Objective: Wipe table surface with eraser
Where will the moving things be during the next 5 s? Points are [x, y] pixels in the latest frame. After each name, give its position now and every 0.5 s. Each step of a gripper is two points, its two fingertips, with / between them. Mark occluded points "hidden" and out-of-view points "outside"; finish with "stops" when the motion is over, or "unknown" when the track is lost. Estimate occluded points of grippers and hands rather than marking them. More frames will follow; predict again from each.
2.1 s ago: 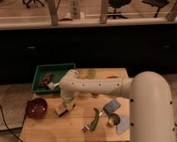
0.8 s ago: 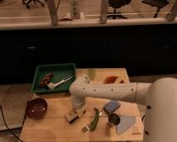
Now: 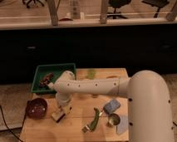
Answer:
wooden block eraser: [59, 115] [62, 118] [73, 116] [65, 115] [56, 114] [60, 118] [73, 115] [71, 112] [61, 115] [62, 119] [74, 120]
robot's right gripper: [61, 111]/[60, 110] [63, 116]/[62, 115] [76, 112]/[76, 111] [72, 107]/[71, 107] [58, 110]/[57, 109] [62, 114]/[61, 113] [77, 111]/[76, 110] [76, 108]/[75, 107] [61, 111]/[59, 111] [60, 116]/[59, 116] [75, 116]/[74, 115]

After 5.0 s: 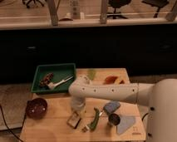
wooden block eraser: [74, 120] [76, 114] [65, 114] [66, 116] [67, 118] stops
robot's right gripper: [75, 116]/[74, 115] [77, 110]/[76, 109] [65, 110]/[64, 109] [67, 113]/[66, 113] [69, 115]/[68, 114] stops

